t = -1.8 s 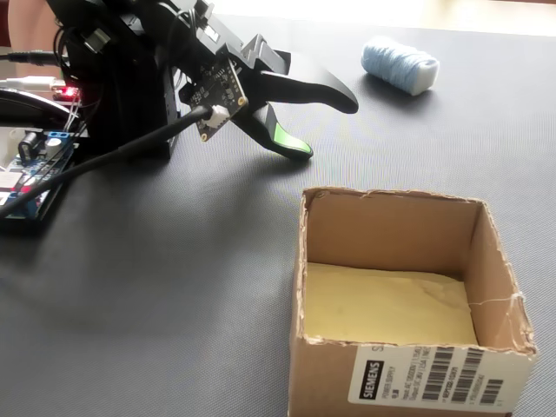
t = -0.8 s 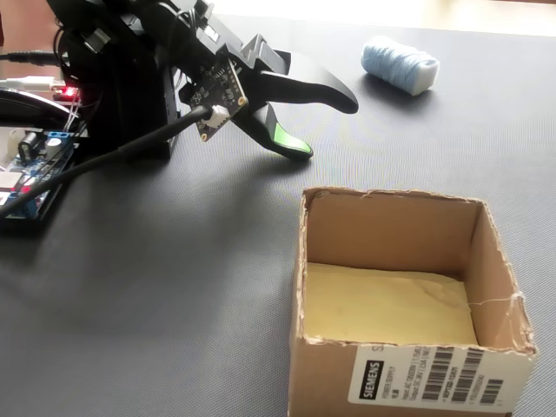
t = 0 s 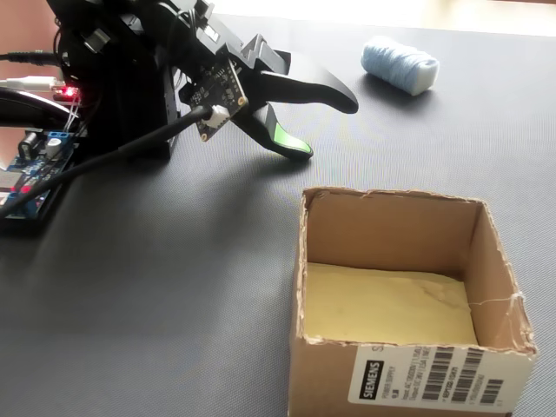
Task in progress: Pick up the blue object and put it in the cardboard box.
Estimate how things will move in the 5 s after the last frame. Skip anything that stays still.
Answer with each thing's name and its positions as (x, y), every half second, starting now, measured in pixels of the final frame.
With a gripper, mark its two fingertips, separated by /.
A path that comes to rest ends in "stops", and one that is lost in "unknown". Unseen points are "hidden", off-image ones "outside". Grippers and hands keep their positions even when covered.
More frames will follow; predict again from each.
black robot gripper: (310, 155)/(354, 109) (310, 155)/(354, 109) (310, 155)/(354, 109) (310, 155)/(354, 109) (310, 155)/(355, 108) (309, 141)/(353, 92) (300, 117)/(337, 64) (300, 108)/(335, 54) (314, 92)/(349, 36) (349, 61)/(389, 8) (368, 71)/(412, 27)

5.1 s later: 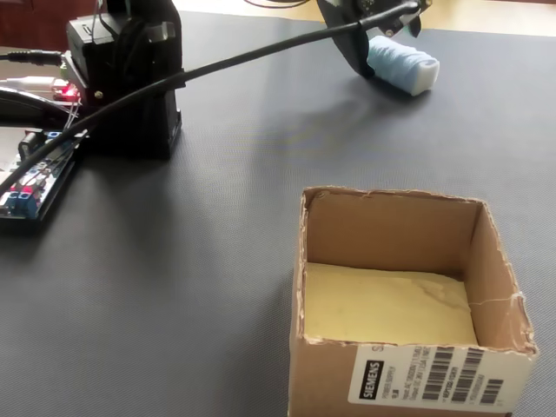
light blue yarn spool: (400, 65) (400, 65) (430, 47) (467, 23) (476, 10) (454, 94) (427, 235) (417, 321) stops
black robot gripper: (371, 75)/(416, 33) (382, 86)/(426, 49) (419, 67)/(450, 34) (460, 48)/(485, 13) (467, 45)/(495, 1) (437, 90)/(471, 43) (399, 162)/(438, 116) (394, 192)/(438, 136) (380, 150)/(422, 89) (351, 131)/(392, 73) (322, 152)/(366, 103)

